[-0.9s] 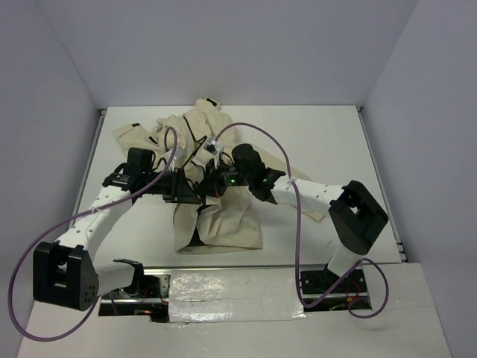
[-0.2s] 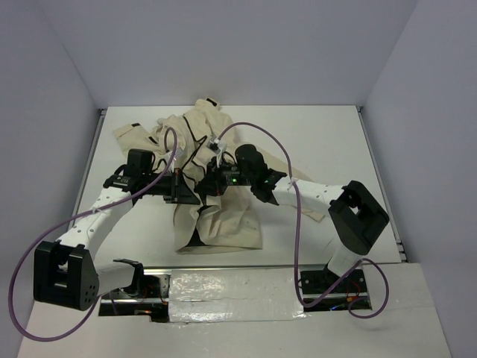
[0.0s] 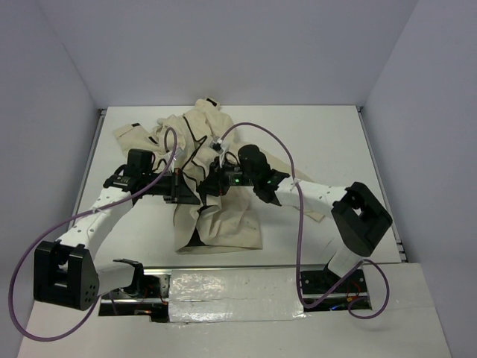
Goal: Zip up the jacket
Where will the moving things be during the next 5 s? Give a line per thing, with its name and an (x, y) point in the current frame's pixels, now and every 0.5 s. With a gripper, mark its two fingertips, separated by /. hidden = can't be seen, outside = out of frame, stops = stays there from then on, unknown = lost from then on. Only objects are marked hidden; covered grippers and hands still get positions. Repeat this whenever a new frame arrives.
beige jacket with black zipper: (212, 175) (212, 175) (212, 175) (212, 174) (212, 174) (214, 172) (221, 168) (235, 164) (237, 170) (236, 174) (235, 175)
robot's left gripper: (199, 201)/(199, 201) (199, 201)/(199, 201) (199, 201)/(199, 201) (197, 194)/(197, 194) (195, 192)/(195, 192) (196, 201)/(196, 201) (170, 157)/(170, 157) (143, 149)/(143, 149) (145, 159)/(145, 159) (107, 142)/(133, 153) (86, 152)/(116, 150)
robot's right gripper: (197, 189)/(198, 187) (199, 187)/(199, 187) (197, 182)/(197, 182) (190, 173)/(190, 173) (188, 170)/(188, 170) (187, 152)/(187, 152) (232, 75)/(232, 75) (301, 69)/(301, 69) (319, 87)/(319, 87) (342, 91)/(367, 95) (334, 113)/(355, 124)

